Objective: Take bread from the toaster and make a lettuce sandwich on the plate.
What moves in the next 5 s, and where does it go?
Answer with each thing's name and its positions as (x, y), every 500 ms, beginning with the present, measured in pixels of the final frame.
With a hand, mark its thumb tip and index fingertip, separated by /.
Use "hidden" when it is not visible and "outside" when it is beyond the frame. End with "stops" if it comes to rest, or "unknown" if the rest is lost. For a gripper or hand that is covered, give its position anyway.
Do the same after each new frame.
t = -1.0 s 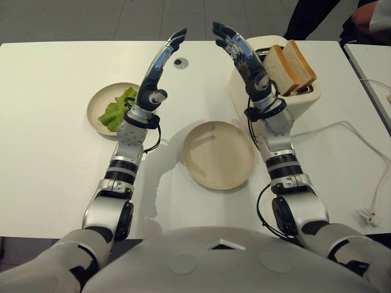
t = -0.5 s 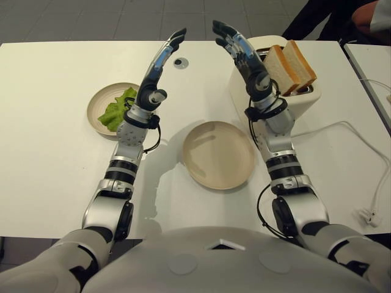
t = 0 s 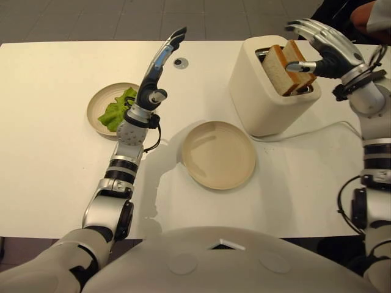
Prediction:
white bread slice: (296, 68) (294, 69) (297, 49) (298, 35) (233, 129) (199, 154) (191, 160) (195, 160) (198, 161) (207, 161) (207, 161)
white bread slice: (280, 73) (279, 73) (287, 72) (287, 70) (287, 70) (287, 70) (287, 70) (287, 70) (287, 70) (287, 70) (290, 52)
green lettuce leaf: (120, 112) (120, 112) (120, 112) (120, 112) (120, 112) (122, 110) (131, 108) (147, 106) (190, 158) (197, 160) (197, 160)
beige plate: (219, 155) (219, 155) (219, 155) (219, 155) (219, 155) (209, 160) (206, 161) stops
beige plate: (120, 109) (120, 109) (120, 109) (120, 109) (120, 109) (120, 109) (123, 107) (126, 107) stops
left robot hand: (165, 95)/(186, 28) (166, 95)/(187, 29) (173, 106)/(195, 47) (190, 147)/(210, 114) (144, 121)/(140, 93) (125, 121)/(116, 97) (134, 119)/(129, 96) (139, 107)/(149, 74) (176, 150)/(198, 125) (183, 157)/(205, 125) (182, 151)/(203, 115)
right robot hand: (287, 67)/(287, 23) (294, 71)/(305, 43) (304, 43)/(310, 31) (324, 22)/(327, 18) (236, 113)/(236, 105) (206, 135)/(199, 124) (216, 132)/(193, 115) (232, 117)/(197, 98) (252, 101)/(208, 76) (279, 82)/(244, 42) (290, 54)/(275, 27)

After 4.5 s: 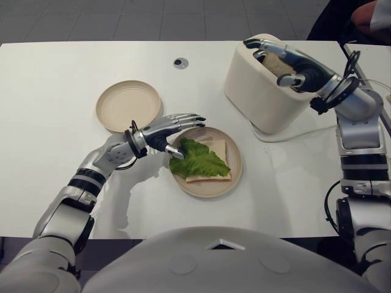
white bread slice: (207, 161) (207, 161) (207, 161) (207, 161) (207, 161) (206, 158) (204, 149) (200, 136) (197, 123) (201, 106) (201, 106)
white bread slice: (287, 70) (290, 52) (293, 35) (229, 135) (210, 148) (204, 148) (200, 138) (195, 126) (190, 113) (196, 93) (196, 93)
green lettuce leaf: (197, 160) (197, 160) (197, 160) (197, 160) (197, 160) (197, 157) (195, 148) (192, 135) (189, 121) (195, 104) (195, 104)
beige plate: (205, 162) (205, 162) (205, 162) (205, 162) (205, 162) (205, 159) (203, 149) (199, 135) (195, 122) (200, 104) (200, 104)
left robot hand: (183, 157)/(205, 125) (182, 151)/(203, 115) (180, 146)/(201, 105) (135, 98)/(155, 33) (145, 163)/(207, 117) (165, 176)/(212, 148) (176, 175)/(204, 157) (180, 174)/(197, 162) (183, 173)/(189, 167) (137, 96)/(169, 25) (136, 54)/(156, 18)
right robot hand: (279, 82)/(244, 42) (290, 54)/(275, 27) (301, 25)/(305, 12) (233, 120)/(230, 107) (212, 130)/(210, 121) (206, 131)/(205, 122) (209, 135)/(207, 128) (215, 142)/(210, 137) (221, 150)/(213, 146) (280, 63)/(227, 9) (300, 50)/(254, 5)

